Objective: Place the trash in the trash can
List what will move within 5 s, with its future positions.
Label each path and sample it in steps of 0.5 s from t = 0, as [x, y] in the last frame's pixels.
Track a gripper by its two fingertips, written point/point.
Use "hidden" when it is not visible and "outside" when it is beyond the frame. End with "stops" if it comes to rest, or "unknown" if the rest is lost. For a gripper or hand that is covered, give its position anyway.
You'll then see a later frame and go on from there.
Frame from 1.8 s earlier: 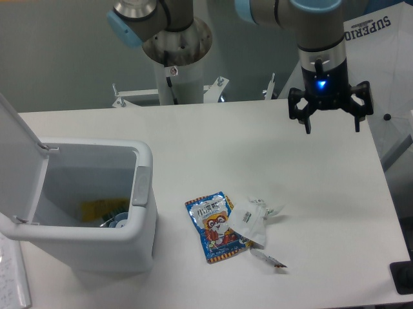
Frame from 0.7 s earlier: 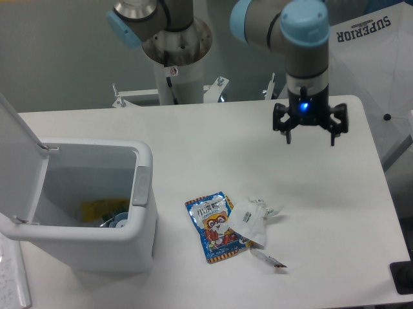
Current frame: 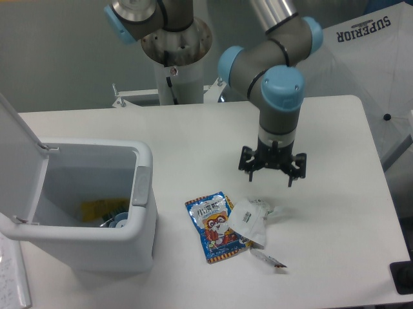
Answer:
crumpled white wrapper: [252, 220] [252, 220] [252, 220] [251, 220] [251, 222] [251, 223] [255, 224] [276, 217] [289, 205] [226, 181] [138, 173]
blue cartoon snack bag: [219, 228] [219, 228] [219, 228] [218, 228] [215, 229] [212, 229] [209, 230] stops
gripper: [287, 185]/[251, 180] [280, 204]/[244, 197] [269, 214]/[236, 201] [264, 217]/[232, 204] [266, 219]/[234, 206] [265, 220]/[239, 209] [260, 216]/[256, 214] [280, 209]/[277, 208] [295, 199]/[291, 199] [242, 169]/[235, 169] [134, 166]/[127, 164]

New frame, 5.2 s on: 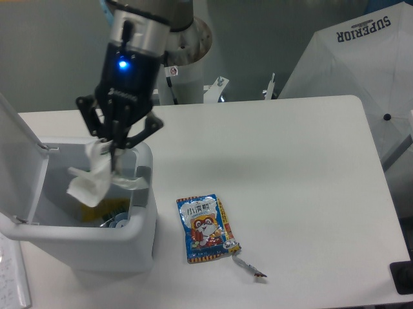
crumpled white wrapper: [97, 177] [91, 188] [89, 203] [90, 210] stops
gripper: [108, 168]/[101, 165] [108, 179]/[79, 166] [116, 177]/[69, 156] [115, 173]/[67, 153] [240, 171]/[191, 167] [277, 205]/[237, 208] [283, 236]/[247, 241] [278, 257]/[243, 264] [283, 258]/[249, 267] [278, 263]/[244, 272] [260, 268]/[243, 273]

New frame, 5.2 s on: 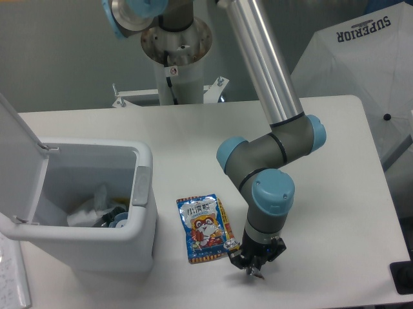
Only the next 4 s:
blue cartoon snack bag: [208, 230] [214, 233] [252, 250] [261, 235] [215, 202] [146, 175] [77, 148] [70, 167] [64, 185]
gripper: [254, 270]/[250, 271] [258, 271]/[258, 271] [288, 270]/[288, 270] [294, 241]/[294, 241] [251, 169]/[251, 169] [130, 112]/[130, 112] [28, 99]/[28, 99] [6, 123]/[6, 123] [55, 153]/outside

